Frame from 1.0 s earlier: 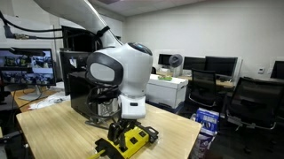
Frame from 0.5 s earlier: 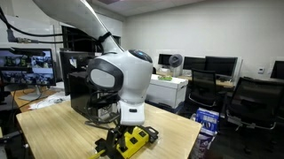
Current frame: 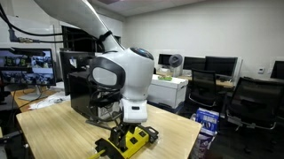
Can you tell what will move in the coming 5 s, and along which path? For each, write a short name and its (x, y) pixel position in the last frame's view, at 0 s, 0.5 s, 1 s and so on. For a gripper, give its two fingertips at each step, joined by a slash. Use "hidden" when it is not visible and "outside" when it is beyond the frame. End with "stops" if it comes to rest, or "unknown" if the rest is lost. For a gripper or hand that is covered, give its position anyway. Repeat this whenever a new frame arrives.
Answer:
gripper: (117, 146)/(131, 133) (120, 145)/(126, 140) (120, 146)/(125, 142) (120, 146)/(125, 142) (120, 146)/(125, 142) (120, 147)/(125, 143) (120, 149)/(125, 144) (118, 155)/(126, 146) (117, 157)/(132, 144) (120, 151)/(132, 137) (122, 138)/(131, 126)

